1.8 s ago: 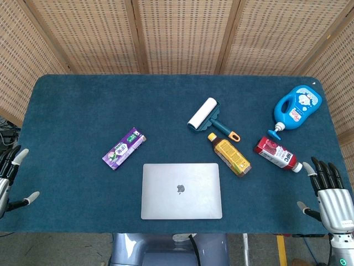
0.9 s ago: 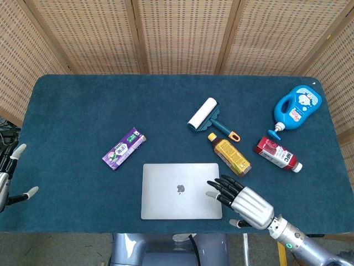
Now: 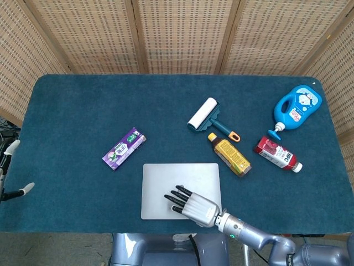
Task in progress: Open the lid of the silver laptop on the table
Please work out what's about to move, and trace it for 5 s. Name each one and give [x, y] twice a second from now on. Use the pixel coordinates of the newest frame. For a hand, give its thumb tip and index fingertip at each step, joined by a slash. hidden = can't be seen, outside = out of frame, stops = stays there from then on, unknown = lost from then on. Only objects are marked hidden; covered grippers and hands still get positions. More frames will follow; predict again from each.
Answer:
silver laptop: [181, 191] [181, 191] [181, 191] [180, 190] [178, 182] [178, 174] [185, 168] [186, 167] stops
left robot hand: [34, 183]/[19, 141] [33, 183]/[19, 140] [32, 182]/[17, 139] [31, 181]/[15, 138] [31, 181]/[16, 138] [32, 181]/[16, 138] [35, 181]/[21, 138] [67, 184]/[73, 153] [95, 187]/[114, 168] [112, 189]/[134, 178] [126, 191]/[147, 182]
right robot hand: [196, 223]/[172, 208] [187, 222]/[165, 212] [180, 220]/[160, 211] [178, 217]/[158, 207] [178, 207]/[158, 199] [180, 191]/[161, 178] [195, 176]/[184, 162] [197, 168]/[188, 154] [198, 162]/[191, 149] stops

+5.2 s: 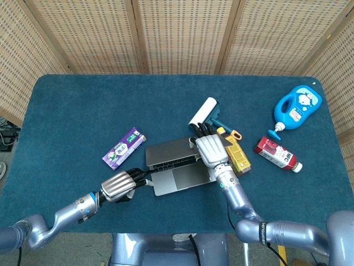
silver laptop: [187, 165] [186, 165] [186, 165] [185, 163] [185, 161] [187, 158] [187, 149] [187, 143] [187, 143] [184, 146] [184, 147]
lint roller with teal handle: [210, 117] [210, 117] [209, 116] [207, 115] [206, 113] [205, 111] stops
left robot hand: [134, 191]/[153, 184] [148, 190]/[164, 186] [151, 192]/[166, 188] [153, 192]/[168, 188] [155, 191]/[170, 188] [157, 190]/[172, 186] [158, 188]/[174, 185] [160, 187]/[175, 183] [159, 187]/[175, 184] [152, 189]/[168, 185] [134, 198]/[153, 167]
right robot hand: [197, 160]/[191, 146] [196, 159]/[190, 146] [196, 158]/[190, 145] [190, 149]/[184, 135] [187, 146]/[179, 124] [183, 140]/[176, 111] [178, 125]/[174, 103] [181, 113]/[180, 91] [193, 107]/[195, 85] [203, 111]/[204, 84] [223, 121]/[222, 92]

